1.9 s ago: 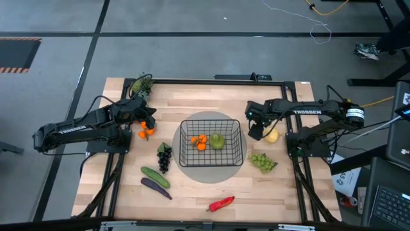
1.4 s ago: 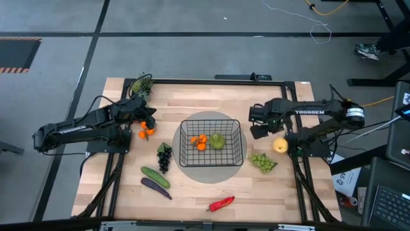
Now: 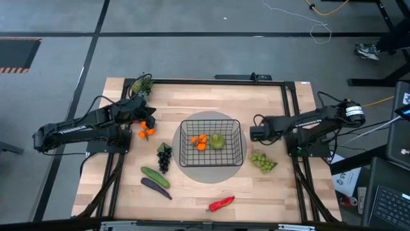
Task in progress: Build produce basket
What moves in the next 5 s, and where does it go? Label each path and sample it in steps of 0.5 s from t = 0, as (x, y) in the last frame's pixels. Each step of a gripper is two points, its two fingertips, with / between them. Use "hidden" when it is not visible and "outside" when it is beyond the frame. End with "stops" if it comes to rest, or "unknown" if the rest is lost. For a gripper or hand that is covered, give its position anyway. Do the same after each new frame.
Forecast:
robot's right gripper: (263, 135)/(271, 135) (256, 124)/(263, 121) (261, 132)/(268, 131) (263, 132)/(270, 131) (262, 133)/(269, 133) (261, 133)/(269, 133) (263, 134)/(270, 134) (263, 130)/(269, 131) (266, 130)/(268, 130) (266, 132)/(266, 132) (267, 125)/(267, 125)

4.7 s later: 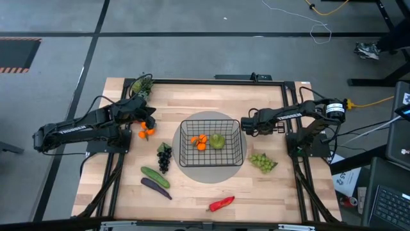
yellow pear: hidden hidden hidden (217, 109) (206, 130) (211, 144) (217, 157) stops
red bell pepper: hidden hidden hidden hidden hidden hidden (138, 117) (138, 117) (138, 117) (155, 115) (161, 114)
robot's left gripper: (157, 109)/(157, 109) (157, 109)/(157, 109) (157, 109)/(157, 109) (157, 109)/(157, 109) (157, 109)/(157, 109) (157, 109)/(157, 109) (155, 106)/(155, 106) (138, 108)/(138, 108) (132, 108)/(132, 108) (154, 108)/(154, 108) (151, 110)/(151, 110)
robot's right gripper: (266, 131)/(266, 131) (267, 118)/(267, 118) (252, 99)/(252, 99) (226, 108)/(226, 108) (216, 118)/(216, 118) (211, 128)/(212, 126) (211, 129)/(212, 124) (211, 117)/(213, 113) (224, 111)/(225, 107) (232, 106)/(234, 102) (237, 107)/(240, 103)

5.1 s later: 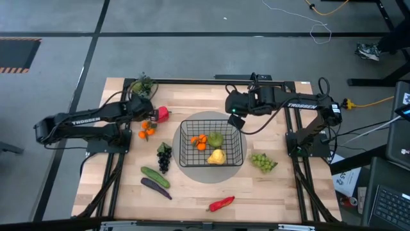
red bell pepper: (161, 114) (178, 111) (194, 108) (197, 107) (219, 111) (235, 113) (236, 112) stops
robot's left gripper: (149, 113)/(149, 113) (177, 105)/(177, 105) (169, 107)/(169, 107) (178, 98)/(178, 98) (212, 109)/(212, 109) (201, 101)/(201, 101) (175, 100)/(175, 100) (157, 106)/(157, 106) (154, 115)/(154, 115) stops
robot's right gripper: (238, 106)/(240, 103) (238, 105)/(241, 101) (252, 95)/(255, 92) (258, 88)/(262, 86) (259, 89)/(262, 86) (261, 91)/(264, 88) (266, 90)/(269, 87) (245, 87)/(247, 84) (227, 93)/(228, 90) (224, 102)/(226, 99) (243, 106)/(245, 103)

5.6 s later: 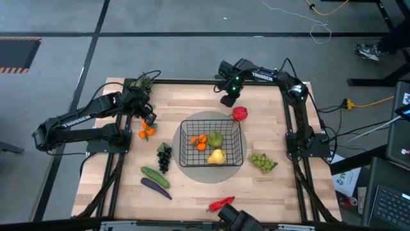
red bell pepper: (240, 114) (250, 119) (259, 123) (263, 125) (266, 126) (267, 126) (267, 126) (269, 127) (270, 128) (272, 128) (274, 129)
robot's right gripper: (227, 107)/(229, 105) (238, 119)/(239, 118) (254, 121)/(256, 119) (258, 112)/(260, 110) (252, 112)/(255, 110) (248, 113)/(252, 110) (253, 119)/(258, 115) (260, 125)/(265, 120) (261, 124)/(266, 118) (261, 127)/(266, 120) (265, 128)/(268, 124)

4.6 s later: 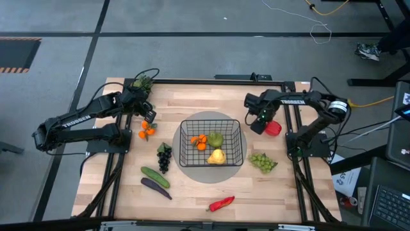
yellow pear: (217, 157) (217, 157) (217, 157) (217, 157) (217, 157) (217, 157) (217, 157) (217, 157) (217, 157) (222, 158) (226, 158)
red bell pepper: (272, 128) (275, 129) (278, 131) (266, 114) (245, 117) (225, 121) (209, 126) (208, 130) (206, 138) (205, 151) (205, 157)
robot's right gripper: (262, 127)/(267, 121) (265, 128)/(267, 125) (270, 127)/(270, 127) (257, 108)/(257, 108) (225, 95)/(225, 94) (211, 111)/(211, 110) (209, 123)/(209, 122) (209, 126)/(208, 125) (204, 130)/(203, 128) stops

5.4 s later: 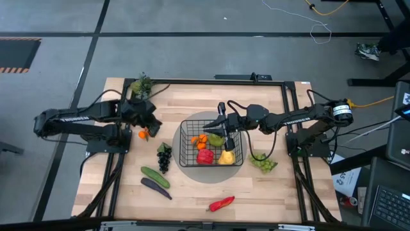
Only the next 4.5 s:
tangerine cluster with leaves: (147, 130) (147, 130) (147, 130) (147, 130) (147, 130) (147, 130) (151, 128) (165, 115) (179, 111) (188, 118)
robot's left gripper: (163, 124)/(163, 124) (163, 116)/(163, 116) (154, 121)/(157, 125) (146, 128)/(150, 130) (146, 129)/(151, 131) (146, 127)/(150, 129) (151, 127)/(151, 127) (164, 111)/(164, 111) (178, 112)/(178, 112) (187, 118)/(187, 118)

